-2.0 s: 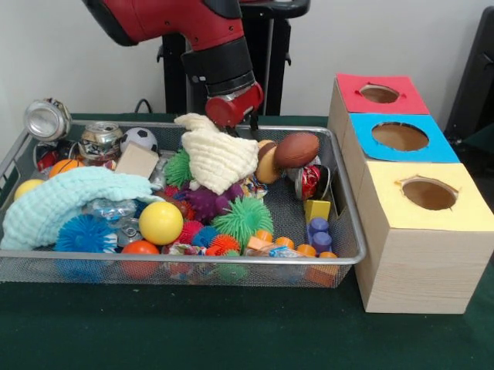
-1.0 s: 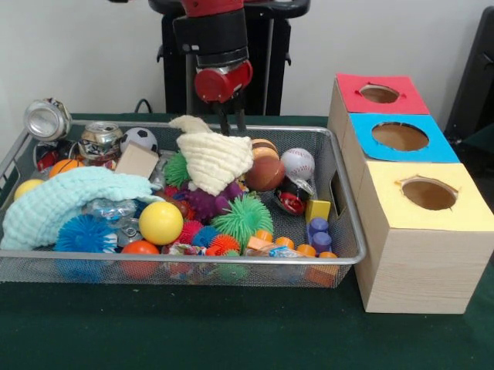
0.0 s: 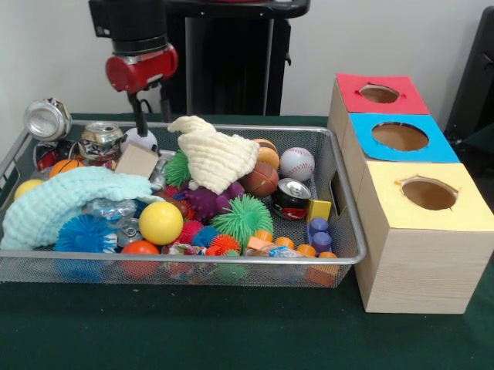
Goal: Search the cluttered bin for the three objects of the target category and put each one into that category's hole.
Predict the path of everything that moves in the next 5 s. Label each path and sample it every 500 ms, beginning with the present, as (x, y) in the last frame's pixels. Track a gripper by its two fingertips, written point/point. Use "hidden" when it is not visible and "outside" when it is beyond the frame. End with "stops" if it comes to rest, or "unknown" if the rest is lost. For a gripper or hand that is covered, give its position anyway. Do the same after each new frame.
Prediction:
mint green cloth: (68, 202) (68, 202) (68, 202) (68, 203) (68, 204) (69, 210) (66, 209) (66, 200) (104, 166) (174, 137) (224, 123)
cream cloth: (216, 154) (216, 154) (216, 154) (216, 154) (216, 154) (216, 154) (216, 154) (216, 154) (218, 154) (228, 153) (242, 147)
crushed clear plastic bottle: (114, 217) (114, 217) (114, 217) (114, 219) (115, 224) (122, 231) (126, 226) stops
gripper: (164, 123)/(147, 133) (129, 149)/(108, 159) (134, 167)/(114, 177) (130, 181)/(111, 192) (115, 203)/(98, 212) (115, 221)/(114, 222) (112, 219)/(112, 219) (111, 191)/(111, 191) (149, 121)/(149, 121) (223, 83)/(223, 83) (273, 59)/(273, 59)

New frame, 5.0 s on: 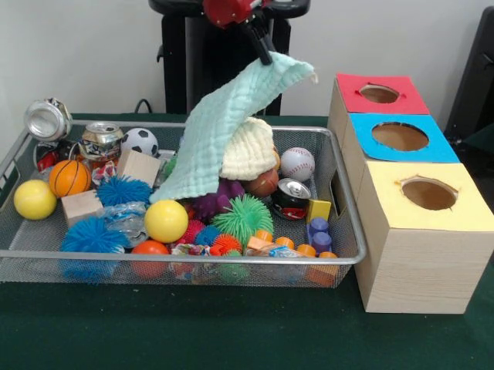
mint green cloth: (224, 123) (239, 114) (230, 127) (218, 140) (217, 140) (212, 143) (190, 152) (174, 156) (171, 156) (173, 165) (174, 177)
cream cloth: (242, 147) (249, 147) (245, 150) (242, 153) (242, 153) (240, 154) (232, 156) (229, 155) (228, 155) (228, 156) (229, 160)
gripper: (273, 59)/(273, 59) (288, 50)/(288, 50) (300, 73)/(298, 75) (297, 73)/(290, 83) (276, 81)/(269, 91) (240, 101)/(235, 110) (205, 121)/(197, 130) (165, 131)/(153, 139) (161, 140)/(148, 148) (171, 166)/(160, 176) (176, 191)/(168, 200)

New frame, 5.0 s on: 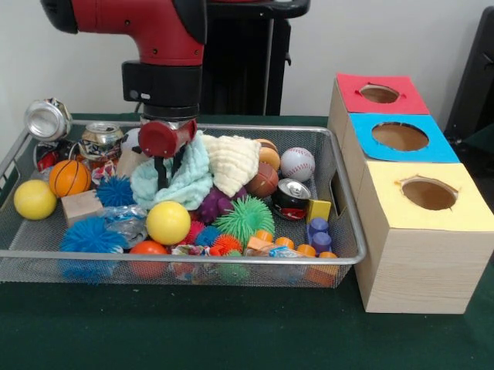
mint green cloth: (174, 177) (160, 178) (173, 175) (190, 174) (222, 176) (270, 167) (290, 169) (295, 174) (282, 172) (250, 165) (237, 169)
cream cloth: (229, 160) (223, 159) (229, 157) (245, 156) (256, 150) (270, 149) (275, 151) (276, 154) (273, 152) (267, 143) (263, 146)
brown toy football: (259, 179) (259, 179) (263, 177) (292, 183) (293, 183) (295, 185) hidden hidden hidden (292, 187) (292, 187)
crushed black and red can: (291, 199) (291, 199) (292, 198) (290, 210) (290, 210) (290, 210) (290, 212) (290, 214) (291, 213) stops
yellow tennis ball: (35, 200) (35, 200) (35, 200) (32, 207) (21, 230) (14, 245) (11, 251) stops
purple knobby toy: (219, 201) (216, 200) (224, 197) (239, 195) (245, 193) (241, 186) (239, 180) (236, 177) (233, 179) (232, 184) (232, 184)
gripper: (176, 191)/(168, 200) (160, 205)/(144, 214) (182, 199)/(161, 213) (204, 192)/(184, 209) (232, 182)/(213, 201) (282, 165)/(267, 184) (307, 183)/(296, 198) (305, 189)/(298, 201) (293, 187)/(287, 196) (238, 157)/(229, 166) (217, 153)/(207, 163)

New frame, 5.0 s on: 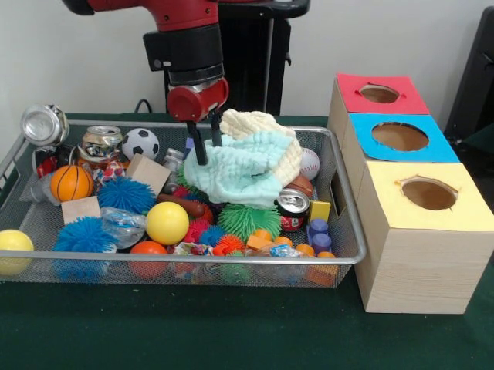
mint green cloth: (237, 169) (224, 178) (223, 187) (222, 194) (213, 198) (172, 204) (127, 214) (129, 215) (129, 215) (128, 215) (137, 214)
cream cloth: (263, 146) (261, 148) (262, 148) (261, 148) (258, 151) (255, 155) stops
yellow smiley ball: (168, 223) (168, 223) (165, 223) (161, 222) (155, 223) (143, 233) (121, 232) (123, 233) (123, 233) (125, 233) (133, 233)
orange toy basketball: (72, 184) (72, 184) (71, 185) (70, 185) (67, 186) (55, 190) (34, 197) (34, 197) (34, 197) hidden hidden
purple knobby toy: (232, 184) (234, 185) (239, 189) (237, 190) (224, 190) (182, 186) (162, 191) (164, 193) (165, 193) (169, 196) (180, 199)
green spiky ball: (198, 174) hidden (189, 181) (185, 182) (171, 183) (137, 179) (136, 178) (137, 179) (137, 179) (139, 179) (147, 178)
blue spiky toy with eyes: (84, 247) (84, 247) (84, 247) (83, 247) (80, 248) (72, 252) (56, 257) (56, 257) (56, 257) (54, 253) (60, 249)
wooden cube: (81, 214) (81, 214) (81, 214) (81, 214) (76, 215) (58, 218) (29, 218) (29, 218) (29, 218) (24, 220) (23, 220)
crushed clear plastic bottle: (123, 227) (123, 227) (121, 227) (118, 227) (110, 227) (86, 228) (30, 227) (32, 226) (32, 226) (29, 224) (34, 224)
gripper: (217, 154)/(206, 163) (208, 174)/(197, 185) (209, 198)/(200, 209) (200, 209)/(195, 218) (181, 215)/(176, 223) (98, 227)/(90, 233) (55, 240)/(47, 248) (56, 241)/(50, 249) (55, 241)/(49, 249) (57, 243)/(33, 249) (77, 246)/(49, 253)

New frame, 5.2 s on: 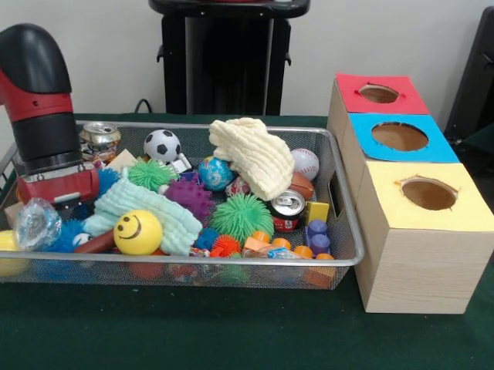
mint green cloth: (144, 213) (158, 205) (180, 201) (214, 195) (235, 192) (240, 189) (235, 179) (208, 182) (194, 184) (186, 183) (183, 182)
yellow smiley ball: (138, 233) (151, 234) (160, 234) (174, 236) stops
crushed silver can: hidden (49, 123) hidden (64, 119) (65, 118) (65, 117) (65, 117) (65, 117) (65, 117) (64, 117) (50, 121)
purple knobby toy: (186, 200) (215, 201) (228, 193) (246, 182) (252, 178) hidden hidden (242, 181) stops
green spiky ball: (151, 177) (170, 173) (187, 163) (209, 152) (208, 153) (198, 154) (194, 132) (203, 130) stops
blue spiky toy with eyes: (63, 247) (88, 244) (108, 235) (131, 224) (143, 221) (147, 219) (144, 221) stops
crushed clear plastic bottle: (37, 224) (52, 227) (56, 232) (60, 234) stops
gripper: (90, 247)/(62, 255) (133, 238)/(108, 250) (171, 230)/(148, 243) (218, 208)/(200, 223) (216, 194)/(202, 206) (219, 184)/(211, 194) (213, 160)/(210, 168) (177, 135)/(175, 144) (144, 122)/(140, 131) (117, 117)/(111, 127) (63, 121)/(51, 130)

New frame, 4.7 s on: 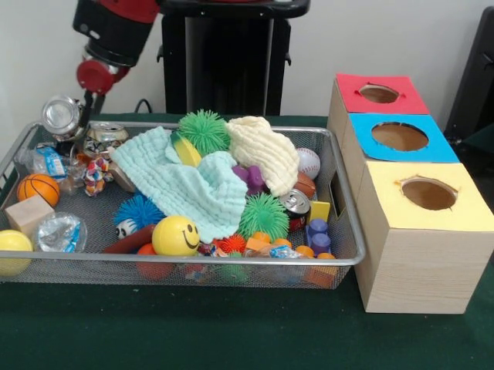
yellow tennis ball: (10, 253) (9, 253) (9, 253) (10, 253) (18, 253) stops
crushed silver can: (64, 117) (41, 123) (40, 124) (42, 123) (43, 129) (43, 129) (43, 129) (43, 129) (48, 133) (51, 143) (51, 143)
wooden cube: (29, 216) (29, 217) (29, 217) (29, 218) (35, 222) stops
crushed clear plastic bottle: (60, 234) (60, 234) (60, 234) (62, 234) (70, 236) (76, 235) stops
gripper: (75, 118)/(65, 127) (68, 133)/(56, 142) (71, 146)/(57, 155) (76, 154)/(63, 163) (86, 169)/(75, 179) (99, 192)/(86, 202) (100, 196)/(82, 203) (113, 199)/(99, 204) (117, 186)/(109, 187) (77, 155)/(68, 156) (60, 144)/(49, 148)

